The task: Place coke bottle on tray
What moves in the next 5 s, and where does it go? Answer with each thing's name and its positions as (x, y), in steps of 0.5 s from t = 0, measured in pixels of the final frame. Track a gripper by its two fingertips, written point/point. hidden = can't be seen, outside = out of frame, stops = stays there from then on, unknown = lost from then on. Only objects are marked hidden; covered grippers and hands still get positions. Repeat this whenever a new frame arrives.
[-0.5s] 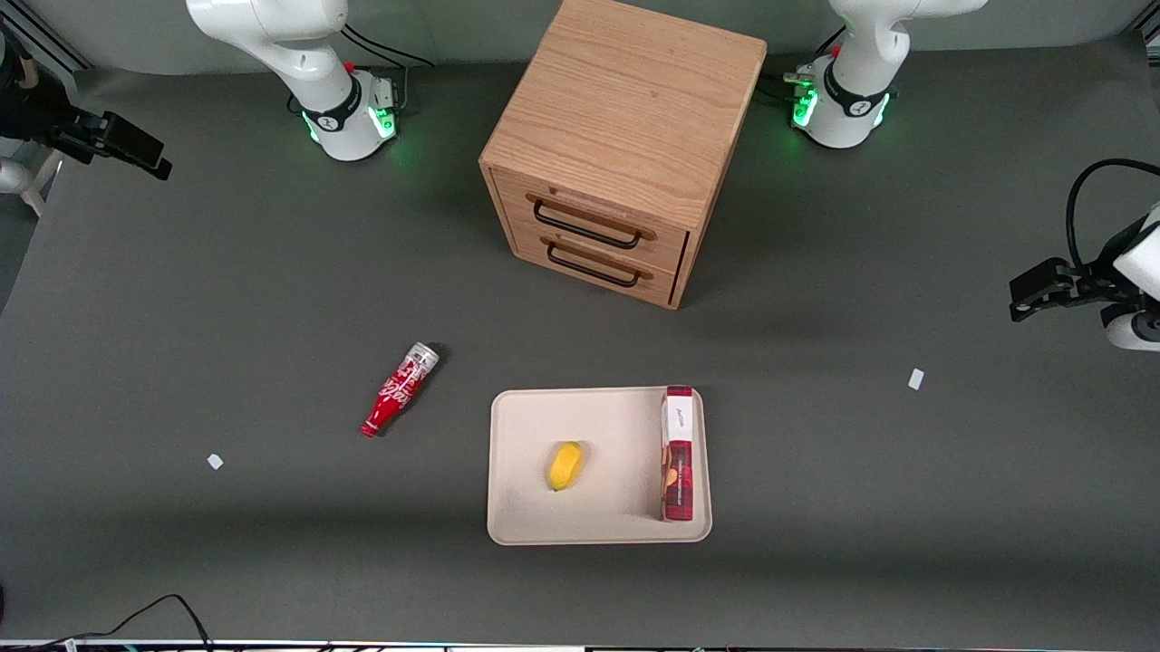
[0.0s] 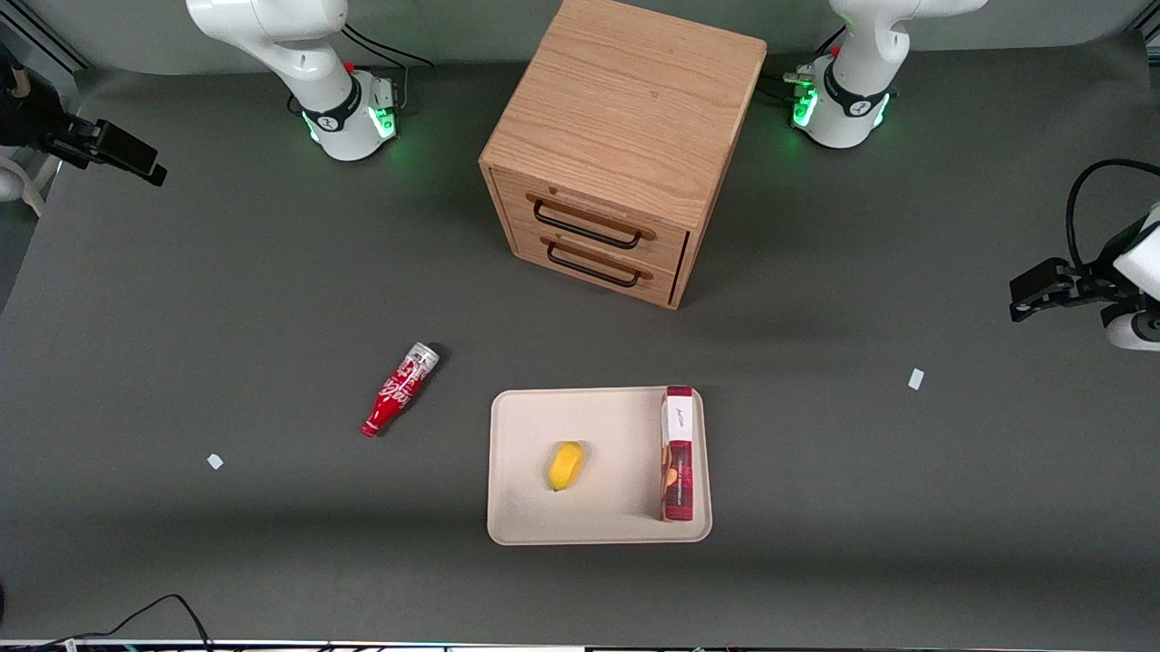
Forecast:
red coke bottle: (401, 388) (401, 388) (401, 388) (401, 388) (401, 388) (391, 388) (363, 383) (393, 403) (472, 445) (512, 465) (522, 468)
left gripper: (159, 183)/(165, 172) (259, 273)/(266, 262) (359, 363)/(368, 352) (406, 406)/(415, 395) (417, 413)/(426, 402) (410, 404)/(419, 394) (391, 389)/(399, 374) (422, 407)/(430, 392) (495, 453)/(502, 441) (527, 473)/(534, 462) (487, 444)/(495, 431)

